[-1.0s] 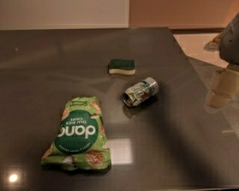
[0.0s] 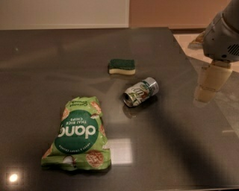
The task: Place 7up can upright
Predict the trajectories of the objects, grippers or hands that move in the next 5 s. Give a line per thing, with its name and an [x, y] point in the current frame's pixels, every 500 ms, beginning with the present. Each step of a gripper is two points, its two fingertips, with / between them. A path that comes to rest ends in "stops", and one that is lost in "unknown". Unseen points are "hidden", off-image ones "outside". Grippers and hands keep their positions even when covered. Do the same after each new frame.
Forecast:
silver 7up can: [140, 93] [140, 93] [140, 93] [140, 93] [140, 93] [141, 93] [140, 92] [141, 82] [142, 72] [141, 69] [143, 71]
robot gripper: [199, 106]/[189, 47] [183, 104]/[165, 53] [167, 102]/[142, 59] [158, 104]/[131, 65] [155, 110]/[124, 75] [146, 109]/[126, 87] [140, 106]/[127, 89] [138, 94]/[130, 76] [136, 83]/[133, 63] [132, 76]/[135, 57] [135, 76]/[139, 58]

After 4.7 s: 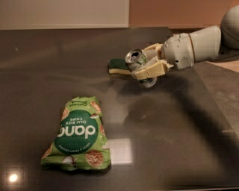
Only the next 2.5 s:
silver 7up can: [141, 69] [145, 71] [148, 75] [150, 79] [152, 81] [152, 81]
robot gripper: [132, 75]/[136, 56] [136, 76]/[140, 60] [140, 78]/[144, 64] [142, 81]/[147, 68] [143, 82]/[148, 70] [142, 86]/[149, 66]

